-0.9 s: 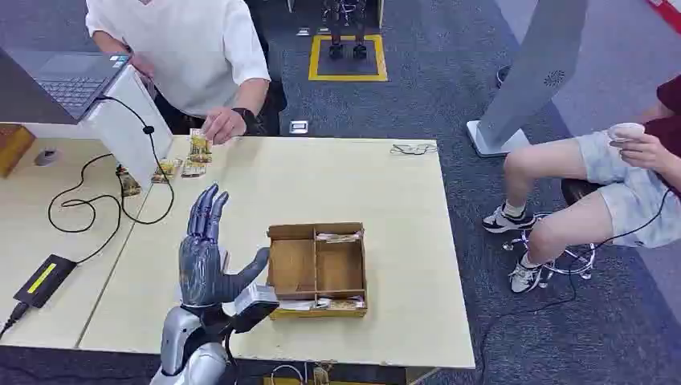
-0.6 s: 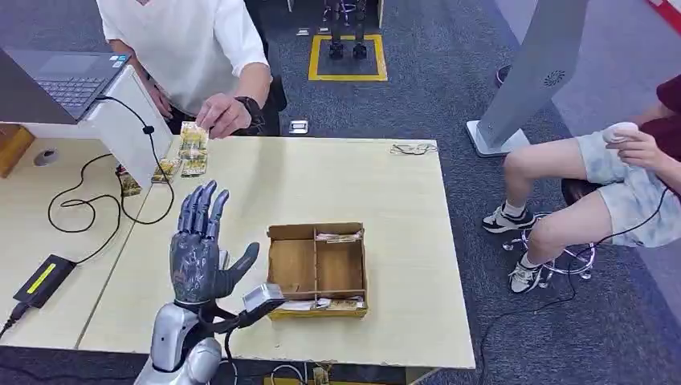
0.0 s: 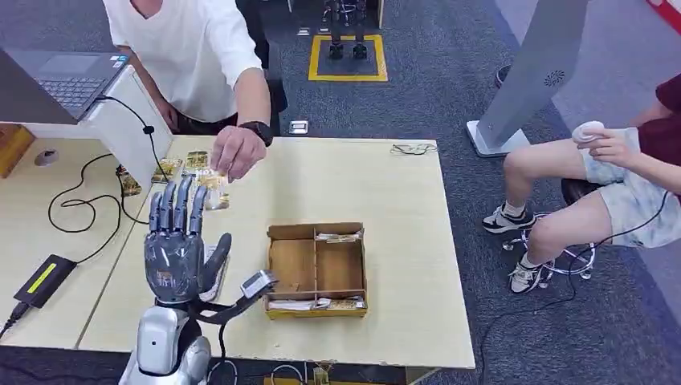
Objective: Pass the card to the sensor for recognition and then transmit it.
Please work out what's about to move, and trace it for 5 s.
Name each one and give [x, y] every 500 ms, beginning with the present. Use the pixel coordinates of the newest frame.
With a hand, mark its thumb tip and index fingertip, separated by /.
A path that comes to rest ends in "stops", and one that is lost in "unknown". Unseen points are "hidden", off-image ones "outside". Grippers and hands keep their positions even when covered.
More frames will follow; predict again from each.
yellow printed card: [214, 192] [204, 209] hidden hidden hidden hidden hidden hidden hidden hidden hidden
grey card reader: [202, 273] [202, 273] [202, 273] [202, 273] [202, 273] hidden hidden hidden [203, 273] [208, 271] [216, 269]
white handheld controller: [591, 136] [585, 136] [588, 134] [577, 150] [558, 176] [554, 187] [553, 186] [553, 183] [552, 191] [552, 210] [553, 213]
five-fingered robot hand: [227, 235]/[203, 188] [218, 215]/[199, 172] [219, 207]/[210, 193] [228, 207]/[223, 199] [224, 213]/[220, 207] [224, 240]/[220, 233] [225, 246]/[220, 239] [225, 245]/[219, 238] [216, 244]/[210, 236] [202, 245]/[197, 236] [191, 254]/[187, 245]
right hand of person in white, with wristwatch: [215, 166]/[220, 174] [207, 185]/[212, 193] [214, 192]/[222, 200] [233, 176]/[242, 182] [241, 170]/[249, 174] [180, 161]/[186, 171] [168, 166]/[173, 177] [172, 173]/[177, 186] [186, 205]/[199, 224] [191, 208]/[208, 231] [172, 157]/[176, 170]
hand of person in maroon: [585, 132]/[578, 146] [580, 133]/[572, 146] [582, 131]/[575, 143] [573, 148]/[565, 160] [560, 171]/[554, 184] [556, 181]/[551, 194] [556, 180]/[551, 193] [557, 177]/[552, 190] [556, 184]/[551, 198] [553, 204]/[550, 217] [551, 208]/[548, 220]

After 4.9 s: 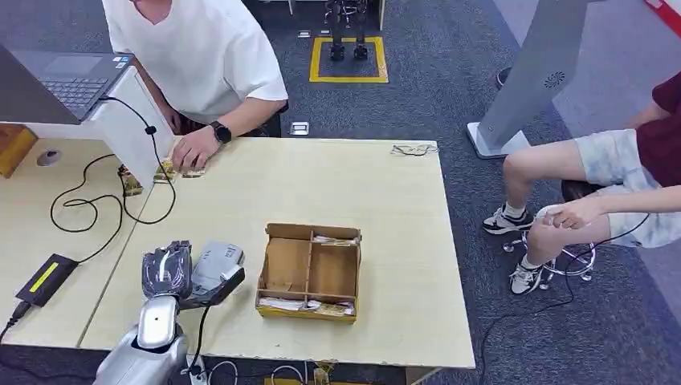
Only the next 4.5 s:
white handheld controller: [553, 216] [553, 201] [561, 166] [563, 133] [556, 113] [547, 97] [547, 97] [551, 99] [584, 102] [631, 121]
five-fingered robot hand: [190, 254]/[186, 245] [195, 255]/[191, 246] [204, 252]/[199, 244] [217, 232]/[211, 223] [226, 200]/[220, 191] [231, 167]/[226, 158] [232, 155]/[226, 146] [234, 155]/[228, 146] [234, 160]/[231, 141] [235, 184]/[224, 137]
right hand of person in white, with wristwatch: [171, 157]/[176, 170] [173, 157]/[176, 170] [195, 203]/[202, 219] [211, 227]/[224, 247] [196, 194]/[207, 212] [169, 147]/[174, 158] [227, 168]/[229, 189] [227, 164]/[228, 180] [228, 159]/[229, 175] [207, 139]/[210, 154]
hand of person in maroon: [550, 211]/[547, 222] [552, 195]/[550, 209] [560, 161]/[555, 176] [562, 127]/[555, 142] [555, 106]/[547, 121] [546, 88]/[537, 104] [546, 88]/[537, 103] [549, 92]/[542, 107] [580, 94]/[570, 110] [624, 114]/[612, 129]

